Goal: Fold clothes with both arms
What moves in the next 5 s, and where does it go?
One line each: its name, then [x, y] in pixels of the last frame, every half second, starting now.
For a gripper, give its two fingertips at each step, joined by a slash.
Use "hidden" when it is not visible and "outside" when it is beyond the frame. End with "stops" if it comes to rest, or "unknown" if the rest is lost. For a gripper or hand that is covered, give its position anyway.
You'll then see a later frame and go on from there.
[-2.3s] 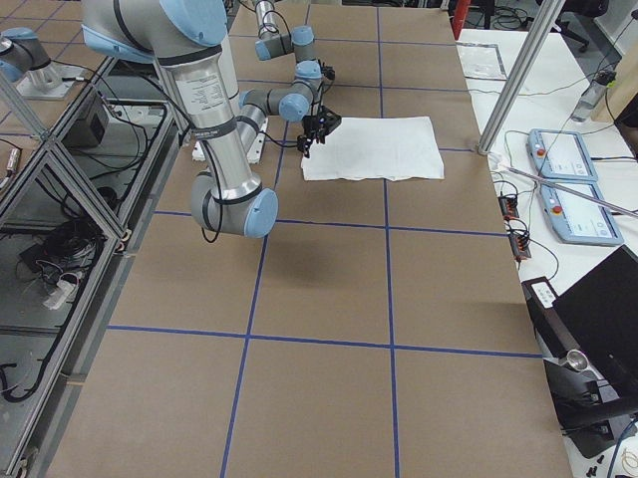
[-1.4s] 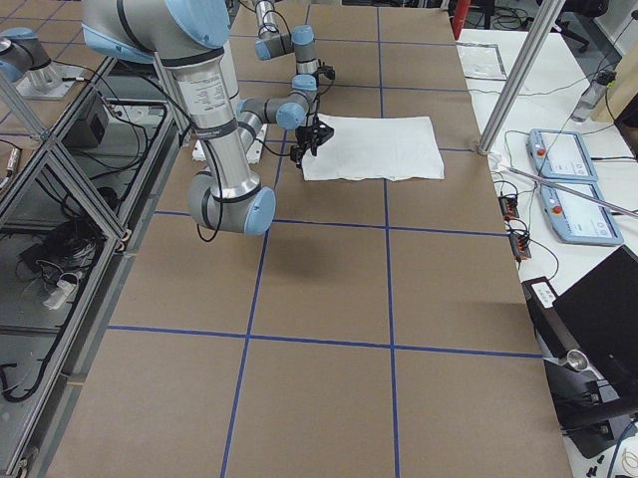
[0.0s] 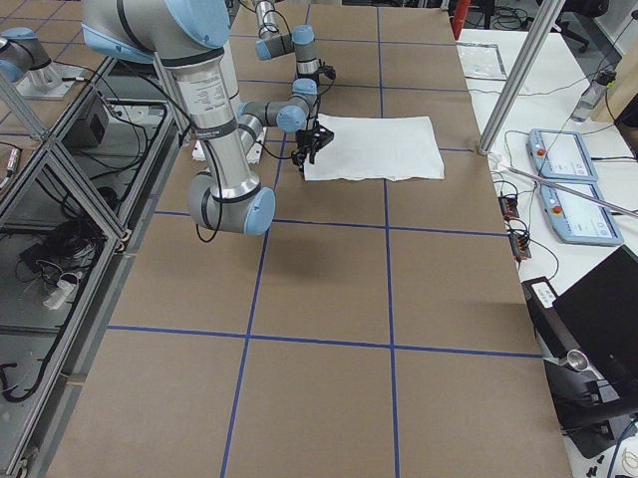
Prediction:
white cloth: [373, 148] [373, 148] [373, 148] [371, 148] [368, 147] [356, 146] [332, 142] [339, 144] [346, 146] [353, 146] [359, 146]
robot's left gripper: [315, 119]/[316, 119] [316, 119]/[316, 119] [316, 119]/[316, 119] [316, 119]/[316, 119] [311, 111]/[311, 111] [284, 92]/[284, 92] [288, 89]/[288, 89] [333, 90]/[333, 90] [363, 106]/[363, 106] [372, 109]/[372, 109] [374, 109]/[374, 109]
robot's right gripper: [311, 164]/[301, 172] [311, 164]/[303, 170] [308, 163]/[306, 164] [308, 155]/[307, 155] [304, 143]/[303, 144] [279, 125]/[278, 126] [287, 123]/[286, 124] [328, 133]/[328, 134] [360, 144]/[359, 145] [375, 148]/[374, 149] [379, 148]/[378, 150]

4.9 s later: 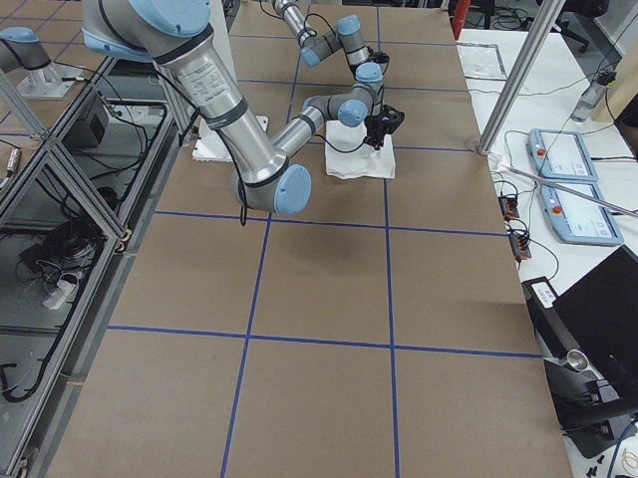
robot's left gripper: [373, 109]/[373, 109] [379, 101]/[385, 102] [386, 84]/[396, 87] [394, 64]/[400, 69] [396, 58]/[401, 64] [396, 59]/[401, 65] [396, 58]/[402, 64] [406, 42]/[408, 49] outside/[420, 7] outside outside/[393, 0]
robot's right gripper: [379, 149]/[377, 150] [387, 145]/[379, 155] [388, 134]/[375, 150] [364, 128]/[357, 144] [360, 131]/[356, 145] [380, 136]/[378, 150] [398, 134]/[397, 148] [428, 138]/[430, 154] [450, 214]/[458, 238] [432, 280]/[439, 311] [417, 294]/[420, 327]

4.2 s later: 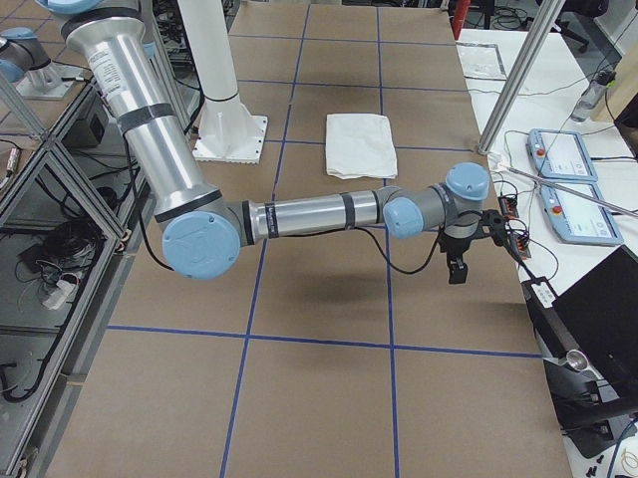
robot's left gripper: outside outside outside/[388, 1] outside outside outside stops
robot's right gripper: [444, 254]/[453, 283] [423, 292]/[428, 324] [414, 288]/[413, 322] [403, 273]/[398, 308] [395, 279]/[390, 313] [373, 297]/[370, 333] [357, 311]/[354, 348] stops

